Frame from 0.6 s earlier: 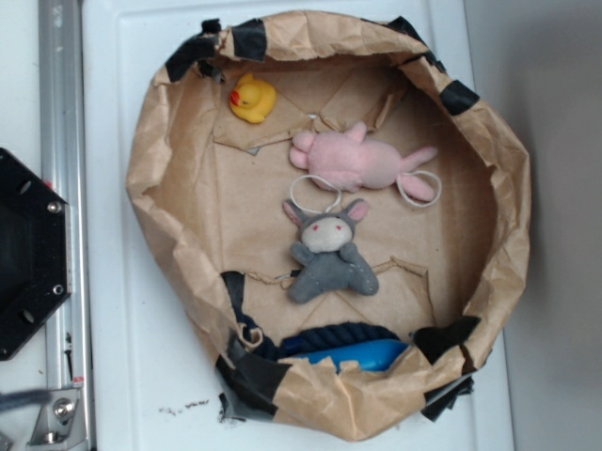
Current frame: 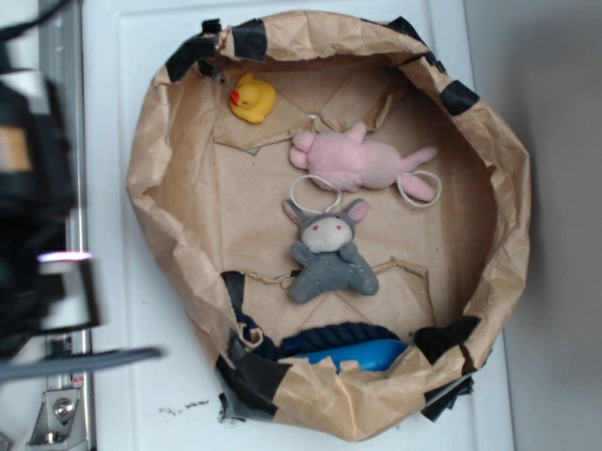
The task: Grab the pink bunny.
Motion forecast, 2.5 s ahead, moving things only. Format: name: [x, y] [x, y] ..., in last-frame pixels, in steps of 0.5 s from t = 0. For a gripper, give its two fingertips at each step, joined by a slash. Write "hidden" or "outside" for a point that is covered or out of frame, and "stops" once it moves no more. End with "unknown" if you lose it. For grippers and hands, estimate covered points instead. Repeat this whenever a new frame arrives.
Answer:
pink plush bunny: [356, 162] [356, 162] [356, 162] [357, 164] [348, 172] [340, 176]
black robot gripper: [61, 296]/[52, 141] [263, 253]/[261, 136] [343, 240]/[346, 136] [370, 210]/[372, 136] [366, 204]/[366, 155] [359, 205]/[359, 155]

